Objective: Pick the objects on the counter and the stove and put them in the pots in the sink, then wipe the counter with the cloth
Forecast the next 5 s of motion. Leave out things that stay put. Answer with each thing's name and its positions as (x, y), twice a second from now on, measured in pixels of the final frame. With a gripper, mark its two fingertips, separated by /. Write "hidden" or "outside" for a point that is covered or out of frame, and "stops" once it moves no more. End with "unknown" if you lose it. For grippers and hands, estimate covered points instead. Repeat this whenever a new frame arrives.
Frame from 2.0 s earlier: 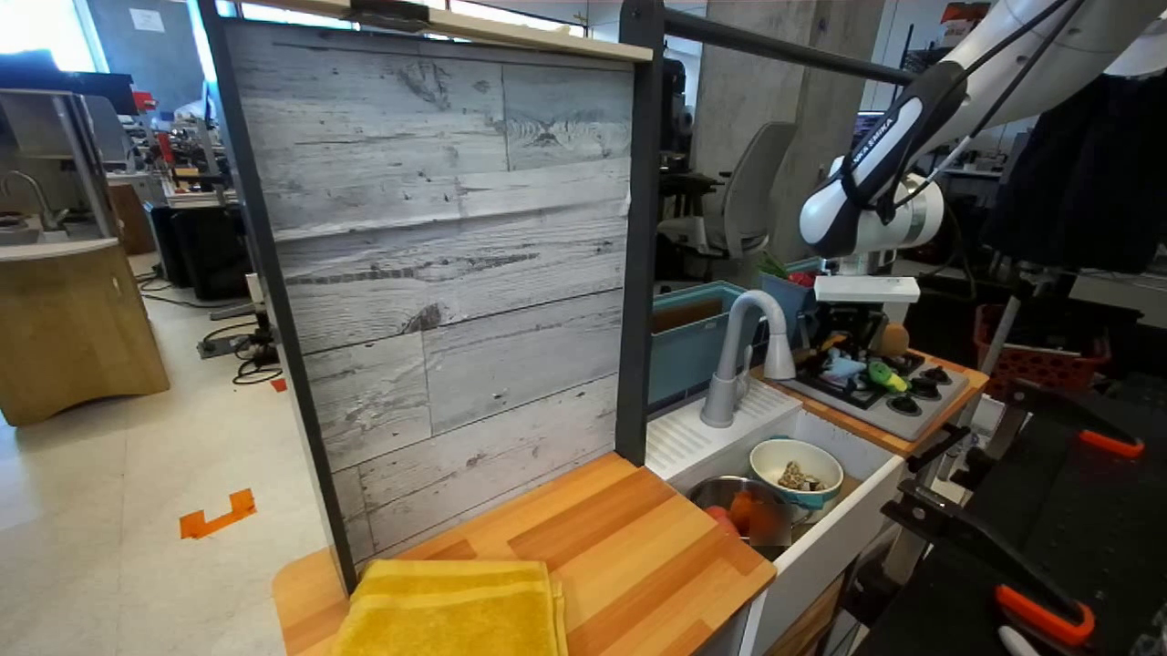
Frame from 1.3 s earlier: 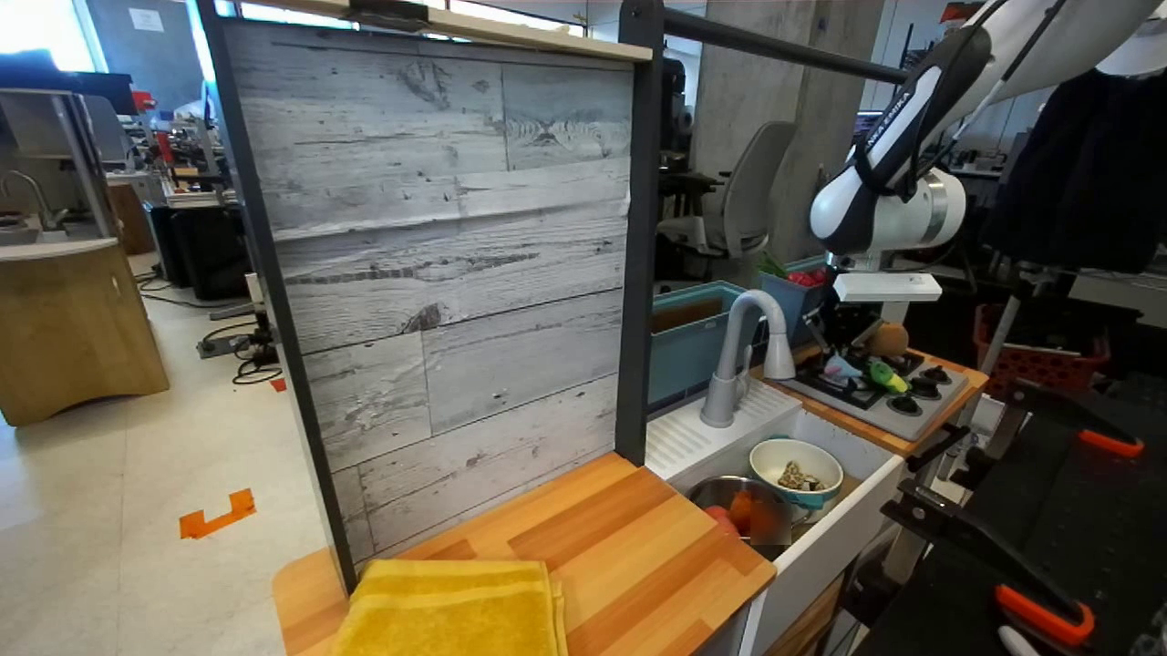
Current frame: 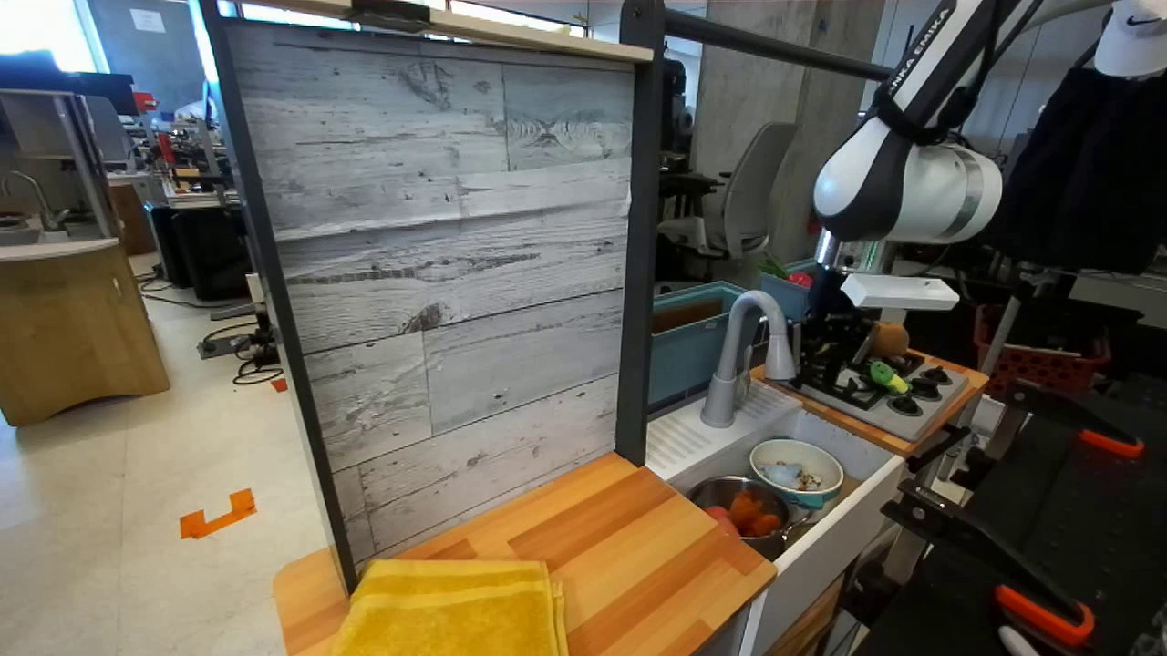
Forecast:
green plush vegetable: (886, 375) (886, 375) (886, 375) (886, 375) (877, 374) (859, 371) (841, 368) (792, 385) (766, 454) stops
gripper: (828, 387)/(798, 389) (926, 330)/(870, 332) (946, 317)/(889, 315) (910, 361)/(861, 358) (878, 378)/(861, 377) (870, 370)/(863, 370) (829, 369)/(823, 369) (788, 374)/(774, 372) (835, 354)/(792, 347) (860, 361)/(812, 356) (898, 364)/(870, 370)

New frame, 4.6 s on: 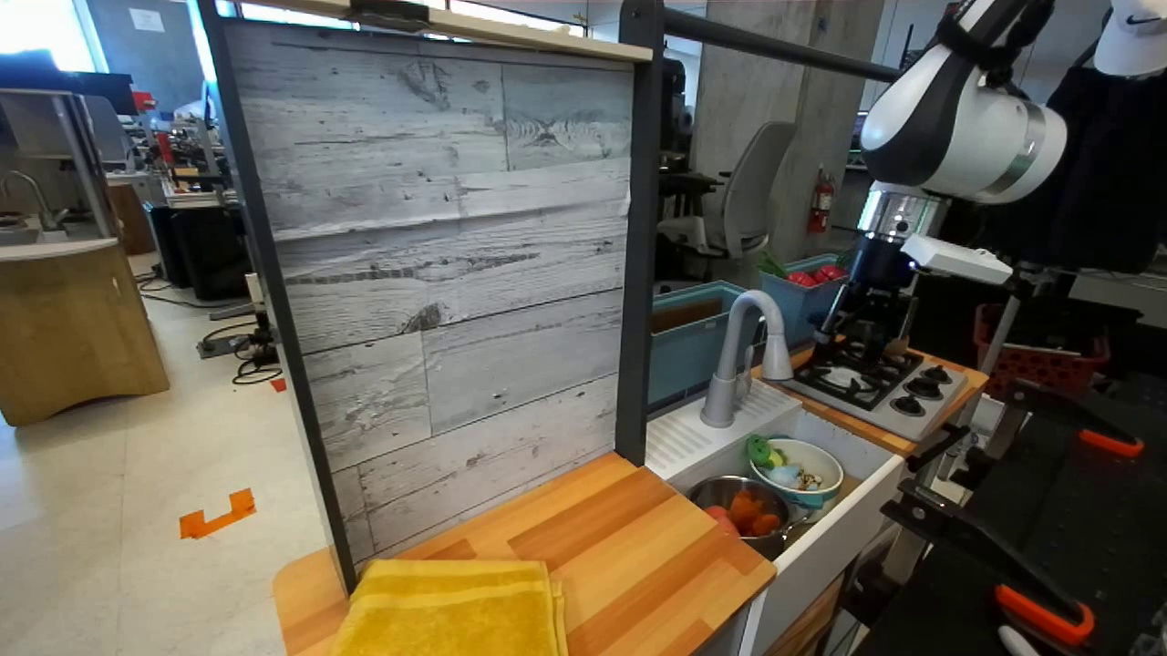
gripper: (870, 367)/(824, 364) (888, 361)/(865, 369) (838, 362)/(820, 374) (823, 365)/(803, 377) (702, 374)/(669, 397) (566, 449)/(521, 492) (561, 458)/(517, 503) (512, 468)/(456, 524) (493, 560)/(439, 642) (473, 588)/outside (500, 560)/(452, 637)

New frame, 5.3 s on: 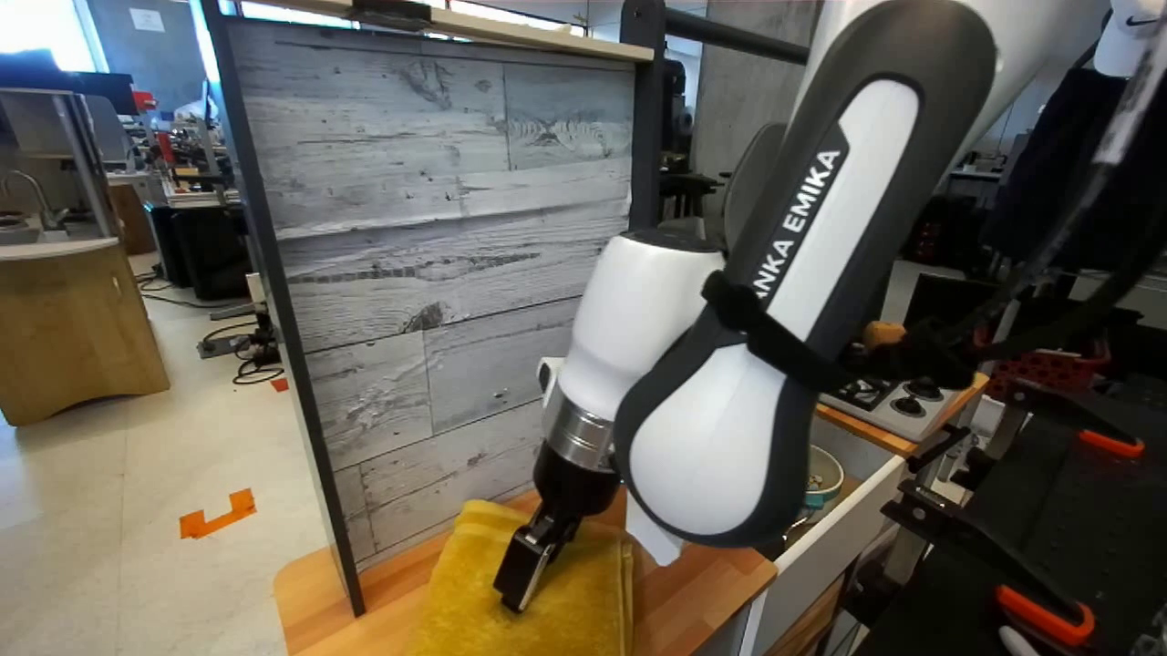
yellow cloth: (529, 594) (563, 574) (563, 574) (563, 574) (563, 574) (565, 573) (571, 569) (524, 599) (542, 588) (576, 566) (611, 545)
gripper: (561, 542)/(516, 604) (627, 477)/(586, 521) (531, 543)/(473, 607) (544, 525)/(488, 584) (596, 521)/(544, 569) (596, 530)/(542, 576) (612, 540)/(559, 581) (572, 569)/(515, 624) (511, 596)/outside (606, 532)/(551, 577) (641, 529)/(594, 572)

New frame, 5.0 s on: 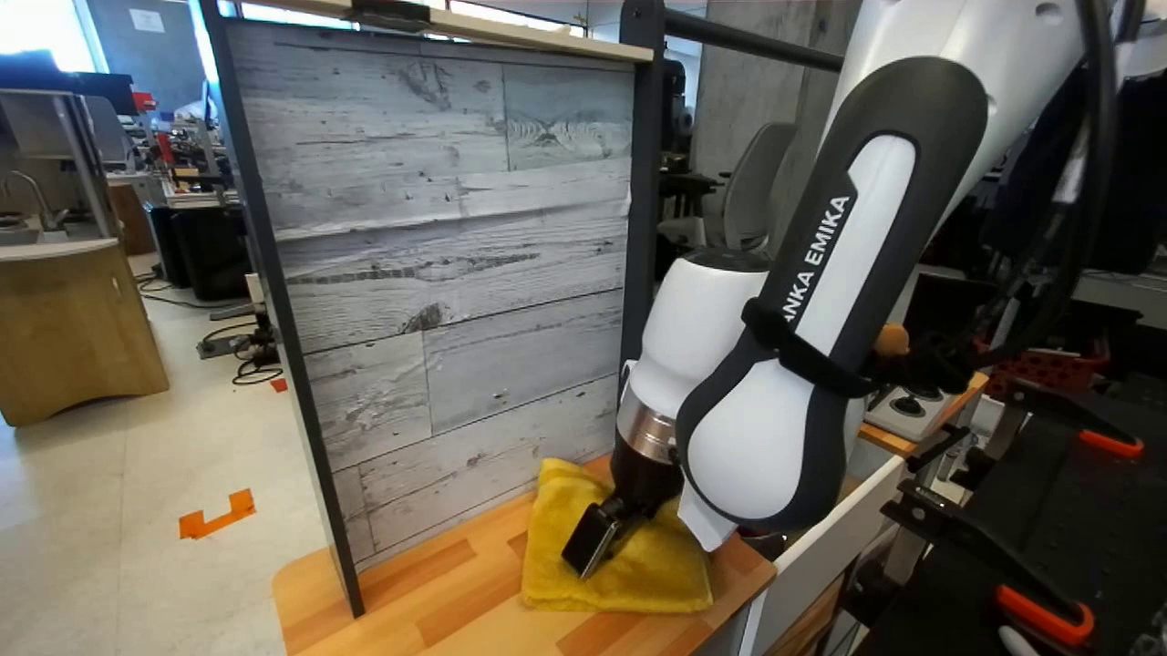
yellow cloth: (611, 545) (489, 642) (576, 600) (629, 565) (489, 652) (554, 592) (588, 573) (572, 605) (557, 636) (624, 575) (475, 626)
gripper: (641, 529)/(594, 572) (535, 631)/outside (609, 572)/(556, 628) (660, 542)/(617, 584) (533, 651)/outside (565, 585)/outside (638, 508)/(605, 562) (528, 646)/outside (594, 607)/outside (666, 534)/(629, 586) (491, 598)/outside

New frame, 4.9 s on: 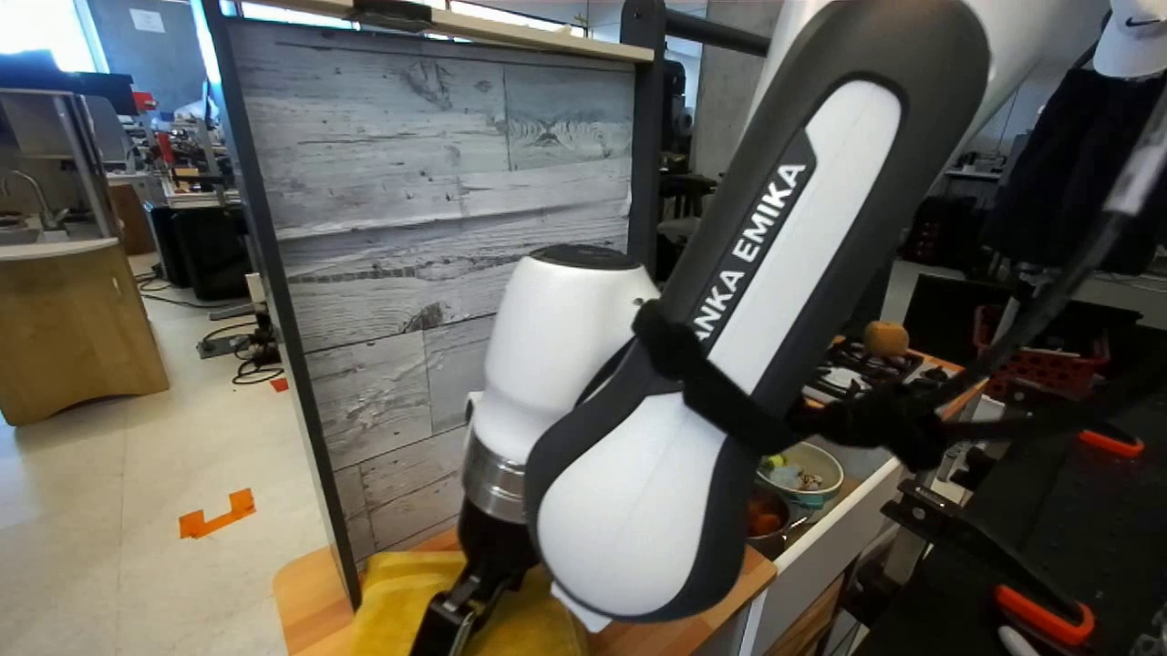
yellow cloth: (467, 632) (530, 587) (563, 578) (457, 652) (622, 618) (665, 603) (652, 575) (639, 547) (574, 589) (514, 629) (569, 584)
gripper: (512, 591)/outside (522, 511)/(469, 562) (569, 533)/(525, 586) (480, 634)/outside (632, 557)/(584, 613) (641, 564)/(598, 623) (497, 627)/outside (629, 510)/(586, 553) (561, 561)/(512, 623) (525, 569)/(468, 634) (611, 510)/(566, 551)

